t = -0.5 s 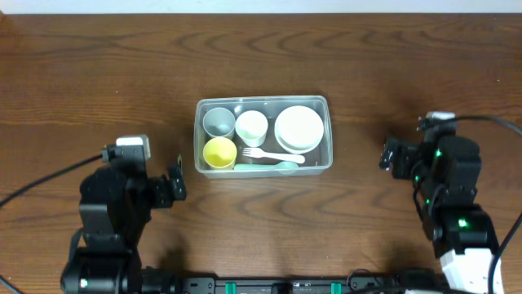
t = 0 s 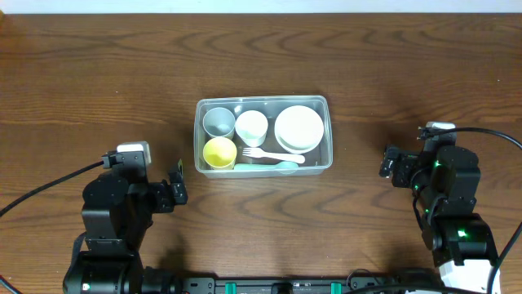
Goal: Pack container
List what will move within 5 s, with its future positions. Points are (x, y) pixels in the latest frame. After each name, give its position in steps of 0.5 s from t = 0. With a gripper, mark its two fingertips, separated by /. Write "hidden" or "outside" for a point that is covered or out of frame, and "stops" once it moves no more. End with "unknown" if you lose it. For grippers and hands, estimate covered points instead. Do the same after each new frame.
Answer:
robot's left gripper: (132, 163)/(179, 161) (133, 166)/(179, 164) (133, 166)/(179, 164) (133, 166)/(179, 164) (133, 166)/(179, 164) (133, 166)/(179, 164) (133, 166)/(179, 164) (136, 187)/(181, 186) (139, 166)/(182, 165) stops
robot's right gripper: (387, 143)/(431, 147) (386, 145)/(430, 150) (386, 152)/(431, 152) (392, 157)/(442, 155) (384, 164)/(430, 161) stops

